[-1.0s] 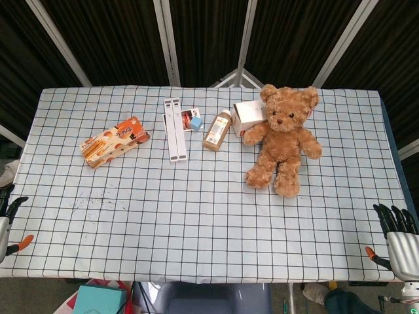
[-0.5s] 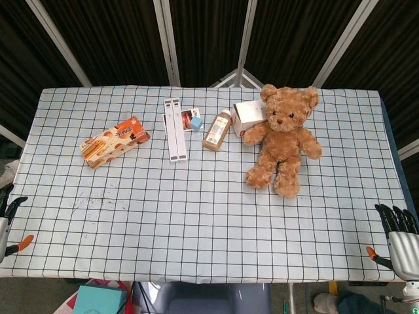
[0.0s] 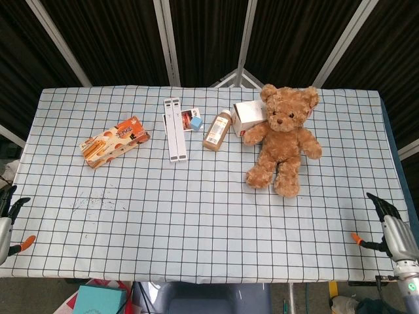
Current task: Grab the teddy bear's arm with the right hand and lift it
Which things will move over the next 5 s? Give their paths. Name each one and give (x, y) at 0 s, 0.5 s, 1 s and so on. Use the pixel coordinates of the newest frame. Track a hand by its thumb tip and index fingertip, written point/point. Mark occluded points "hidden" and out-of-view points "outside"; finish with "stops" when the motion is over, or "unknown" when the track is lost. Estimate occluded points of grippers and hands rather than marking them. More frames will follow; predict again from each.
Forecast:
right robot hand: (352, 233)/(367, 193) (330, 186)/(345, 159) (314, 166)/(325, 146) (309, 156)/(319, 141) (306, 153)/(316, 143) (304, 154)/(314, 145) (306, 153)/(314, 144) (306, 157)/(312, 146) (304, 154)/(311, 143) (307, 155)/(314, 142) (310, 163)/(319, 140)

